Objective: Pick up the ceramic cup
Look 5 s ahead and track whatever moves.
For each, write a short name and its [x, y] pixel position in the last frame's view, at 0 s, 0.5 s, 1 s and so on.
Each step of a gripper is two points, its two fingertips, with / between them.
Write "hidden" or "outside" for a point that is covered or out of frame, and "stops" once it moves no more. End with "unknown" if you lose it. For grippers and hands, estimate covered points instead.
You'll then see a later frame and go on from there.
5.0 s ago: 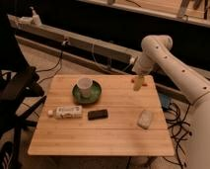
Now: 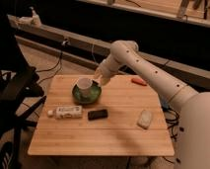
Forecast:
robot's right gripper: [101, 88]/[96, 76] [100, 85]/[95, 74] [99, 87]/[93, 76] [101, 90]/[92, 74] [95, 93]/[84, 76] [92, 98]/[80, 82] [95, 101]/[85, 86] [94, 99]/[88, 90] [95, 97]/[90, 89] [94, 94]/[89, 86] [92, 91]/[91, 89]

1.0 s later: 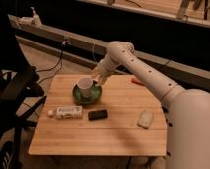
robot's right gripper: [99, 87]/[93, 76] [101, 90]/[92, 74] [95, 93]/[84, 76] [92, 98]/[80, 82] [95, 101]/[85, 86] [94, 99]/[88, 90] [95, 97]/[90, 89] [94, 94]/[89, 86] [92, 91]/[91, 89] [90, 93]/[90, 92] [89, 88]/[89, 87]

